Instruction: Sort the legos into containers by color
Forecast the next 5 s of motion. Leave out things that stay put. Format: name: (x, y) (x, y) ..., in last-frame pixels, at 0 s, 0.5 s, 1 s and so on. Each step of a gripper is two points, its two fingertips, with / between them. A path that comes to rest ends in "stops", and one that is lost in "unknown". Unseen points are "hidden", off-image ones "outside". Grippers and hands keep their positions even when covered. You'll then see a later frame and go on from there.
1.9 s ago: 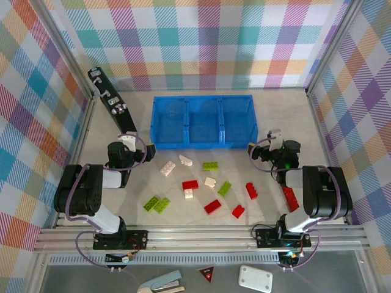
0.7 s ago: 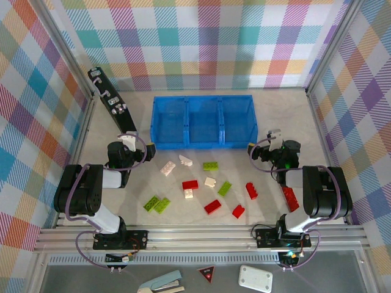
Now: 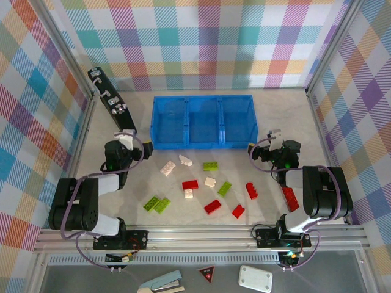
red lego brick: (252, 190) (252, 190) (252, 190) (252, 190) (252, 190) (252, 190) (252, 190) (251, 190) (254, 187) (255, 178) (255, 176)
robot's left gripper: (129, 140)/(148, 141) (130, 135)/(150, 136) (125, 134)/(146, 131) (126, 138)/(146, 138) (123, 145)/(144, 147) (118, 144)/(141, 146) (115, 144)/(139, 145) stops
robot's right gripper: (251, 144)/(269, 140) (252, 140)/(270, 137) (254, 142)/(270, 144) (253, 163)/(267, 169) (250, 171)/(264, 189) (251, 181)/(260, 202) (247, 180)/(256, 200) (248, 182)/(255, 197) (251, 180)/(257, 194) (247, 159)/(260, 168) (247, 167)/(267, 173)

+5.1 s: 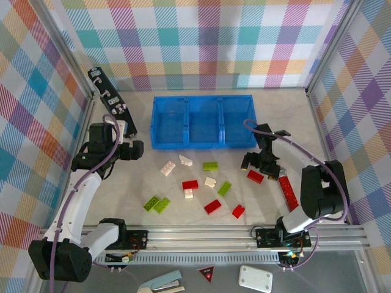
red lego brick: (255, 176) (255, 176) (250, 159) (245, 141) (239, 132) (236, 137) (235, 137) (235, 137) hidden hidden hidden
robot's right gripper: (246, 170)/(267, 177) (246, 174)/(260, 182) (249, 173)/(261, 179) (239, 142)/(252, 144) (232, 134)/(244, 134) (230, 140)/(242, 140) (229, 139)/(244, 139) (230, 133)/(245, 132) (228, 144)/(244, 144) (211, 160)/(227, 159) (203, 164)/(221, 164)

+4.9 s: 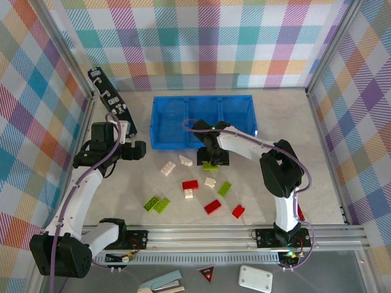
green lego brick: (210, 166) (210, 166) (210, 166) (210, 164) (207, 156) (205, 146) (204, 139) stops
robot's left gripper: (119, 144)/(141, 146) (119, 144)/(141, 146) (119, 145)/(141, 146) (119, 145)/(141, 146) (119, 145)/(141, 146) (119, 145)/(141, 146) (119, 145)/(141, 146) (119, 145)/(141, 146) (121, 145)/(142, 147) (125, 146)/(146, 147) (143, 154)/(161, 154)
robot's right gripper: (204, 164)/(221, 164) (203, 167)/(221, 167) (204, 168)/(219, 168) (205, 168)/(218, 168) (201, 160)/(215, 159) (195, 144)/(210, 144) (199, 138)/(212, 138) (198, 140)/(211, 140) (198, 141)/(212, 140) (198, 134)/(214, 134) (209, 139)/(226, 139)

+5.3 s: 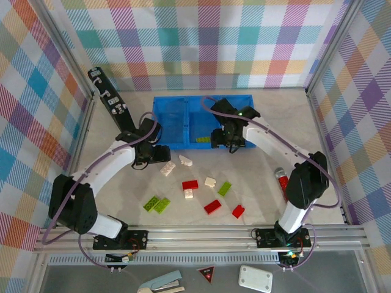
white lego brick: (168, 168) (168, 168) (168, 169) (167, 170) (166, 168) (166, 164) hidden (168, 139) stops
robot's left gripper: (147, 160)/(165, 157) (153, 165)/(172, 156) (157, 172)/(174, 162) (159, 173)/(171, 165) (160, 172)/(171, 165) (160, 159)/(173, 156) (162, 140)/(174, 141) (163, 134)/(175, 135) (164, 137)/(176, 137) (164, 140)/(176, 140) (164, 140)/(177, 140)
robot's right gripper: (217, 145)/(234, 144) (228, 151)/(245, 150) (234, 151)/(252, 151) (235, 152)/(253, 152) (236, 153)/(253, 154) (236, 154)/(253, 155) (239, 154)/(257, 154) (244, 154)/(261, 155) stops

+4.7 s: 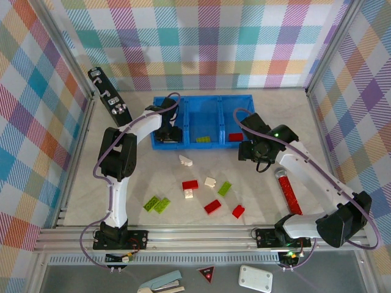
robot's left gripper: (164, 140)/(176, 140) (164, 140)/(178, 140) (161, 138)/(177, 139) (163, 129)/(174, 129) (154, 129)/(166, 129) (142, 143)/(154, 145) stops
robot's right gripper: (245, 154)/(263, 156) (245, 154)/(263, 156) (245, 154)/(263, 156) (244, 156)/(262, 158) (240, 167)/(257, 169) (231, 179)/(247, 180) (226, 187)/(240, 181) (216, 201)/(230, 193) (207, 210)/(224, 201) (205, 209)/(219, 201) (207, 208)/(216, 203)

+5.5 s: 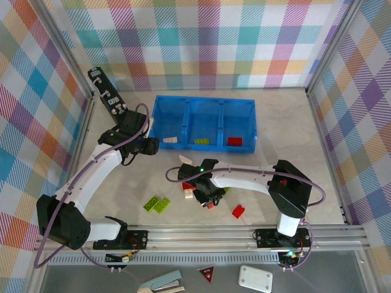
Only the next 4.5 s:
red lego brick: (211, 202) (220, 204) (224, 205) (224, 205) (224, 205) (224, 204) (224, 184) (228, 153) (233, 141) (236, 134)
robot's right gripper: (207, 201)/(214, 198) (215, 180)/(220, 179) (217, 196)/(233, 193) (215, 202)/(235, 202) (215, 204)/(232, 204) (217, 203)/(231, 202) (217, 183)/(232, 183) (222, 149)/(237, 150) (230, 128)/(243, 130) (230, 132)/(243, 134)

